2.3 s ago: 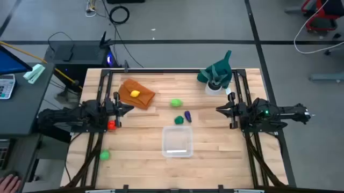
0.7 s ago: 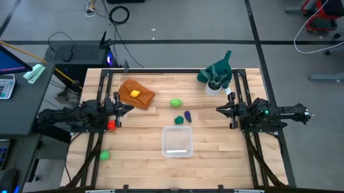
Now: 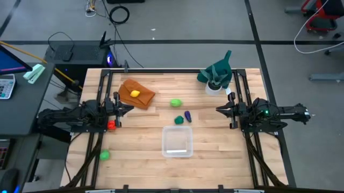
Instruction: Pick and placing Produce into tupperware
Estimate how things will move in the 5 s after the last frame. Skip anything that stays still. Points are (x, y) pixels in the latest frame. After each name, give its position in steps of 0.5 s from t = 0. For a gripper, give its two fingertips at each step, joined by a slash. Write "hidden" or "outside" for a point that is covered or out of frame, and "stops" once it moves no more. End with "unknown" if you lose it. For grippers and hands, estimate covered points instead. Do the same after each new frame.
robot's left gripper: (134, 107)/(134, 108) (134, 107)/(134, 108) (134, 107)/(134, 108) (134, 107)/(134, 108) (134, 107)/(134, 107) (134, 107)/(134, 108) (133, 104)/(133, 105) (133, 102)/(132, 102) (130, 96)/(130, 96) (121, 83)/(120, 84) (129, 77)/(130, 78)
robot's right gripper: (216, 109)/(216, 109) (216, 109)/(216, 109) (216, 110)/(216, 109) (216, 109)/(216, 109) (216, 109)/(216, 109) (216, 110)/(216, 109) (216, 109)/(216, 109) (216, 108)/(216, 108) (220, 94)/(220, 94) stops

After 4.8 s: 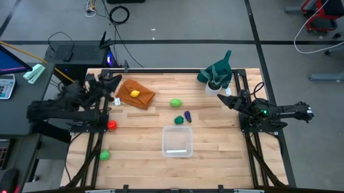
robot's left gripper: (123, 76)/(123, 77) (135, 78)/(136, 79) (137, 79)/(137, 79) (135, 84)/(136, 85) (134, 85)/(135, 89) (129, 86)/(132, 95) (131, 88)/(133, 98) (133, 91)/(135, 101) (136, 91)/(137, 100) (135, 92)/(136, 98) (134, 90)/(135, 97)

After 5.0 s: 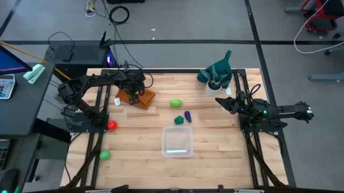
yellow toy lemon: (135, 92) (149, 81) (162, 81) (172, 85) (178, 96) (182, 112) (182, 127) hidden hidden hidden hidden
robot's left gripper: (134, 90)/(135, 97) (148, 77)/(150, 84) (162, 79)/(165, 85) (173, 84)/(176, 90) (179, 97)/(183, 102) (181, 113)/(185, 119) (181, 126)/(183, 133) (180, 135)/(181, 142) (175, 134)/(177, 141) stops
robot's right gripper: (216, 99)/(215, 99) (216, 99)/(215, 99) (215, 99)/(215, 99) (215, 100)/(215, 99) (214, 104)/(214, 103) (213, 106)/(213, 106) (213, 112)/(213, 112) (215, 121)/(214, 121) stops

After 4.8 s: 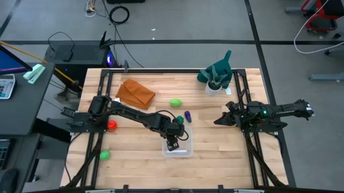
yellow toy lemon: hidden hidden hidden hidden hidden (175, 145) (173, 148) (172, 150) stops
robot's left gripper: (172, 134)/(175, 140) (173, 135)/(175, 141) (174, 133)/(176, 141) (174, 133)/(176, 141) (174, 134)/(176, 141) (183, 125)/(185, 132) (192, 123)/(194, 131) (177, 113)/(179, 120) (157, 90)/(160, 97) (133, 81)/(137, 87) (135, 101)/(138, 106)

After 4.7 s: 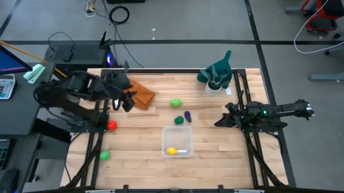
robot's left gripper: (133, 87)/(137, 92) (132, 112)/(134, 117) (121, 122)/(123, 127) (117, 121)/(119, 128) (122, 121)/(124, 128) (119, 120)/(121, 131) (115, 120)/(119, 131) (112, 124)/(115, 136) (110, 127)/(113, 137) stops

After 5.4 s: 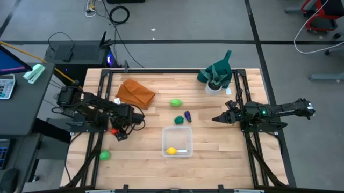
red toy tomato: (115, 130) (134, 126) (160, 121) (178, 117) (187, 134) (185, 140) (179, 140) (174, 139) stops
robot's left gripper: (113, 128)/(116, 136) (133, 125)/(136, 133) (161, 119)/(163, 127) (180, 116)/(182, 123) (189, 132)/(191, 138) (186, 139)/(189, 145) (177, 138)/(181, 145) (174, 137)/(177, 145) (173, 135)/(175, 143) (173, 133)/(174, 142) (176, 135)/(177, 143)
robot's right gripper: (212, 119)/(212, 119) (212, 120)/(212, 119) (213, 121)/(212, 121) (214, 123)/(213, 123) (214, 125)/(214, 125) stops

